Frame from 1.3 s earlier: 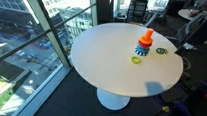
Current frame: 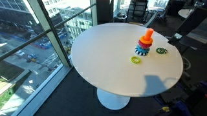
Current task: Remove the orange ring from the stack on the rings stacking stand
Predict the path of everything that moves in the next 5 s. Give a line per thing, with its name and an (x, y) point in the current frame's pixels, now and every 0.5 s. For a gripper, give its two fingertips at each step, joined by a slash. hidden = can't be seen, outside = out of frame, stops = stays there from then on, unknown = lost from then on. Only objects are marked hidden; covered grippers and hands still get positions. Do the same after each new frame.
gripper: (177, 39)/(171, 45) (167, 32)/(157, 36) (162, 30)/(151, 34) (160, 31)/(149, 34) (160, 32)/(149, 35) (161, 35)/(150, 37) (164, 38)/(152, 40) (160, 40)/(149, 42) (157, 41)/(146, 42) (155, 41)/(144, 42) (153, 41)/(143, 43)

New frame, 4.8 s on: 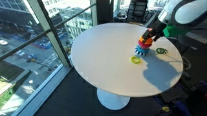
orange ring: (146, 40) (146, 40) (146, 38) (146, 35) (148, 31) (149, 24) (149, 31) (148, 41) (148, 51) (147, 58) (147, 63)
gripper: (154, 41)/(143, 43) (153, 42)/(143, 43) (152, 42)/(144, 43) (151, 39)/(145, 39) (153, 35)/(146, 35) (155, 28)/(148, 28) (152, 31)/(145, 31) (153, 41)/(147, 42) (154, 55)/(148, 55) (158, 58)/(148, 60) (165, 55)/(154, 58)

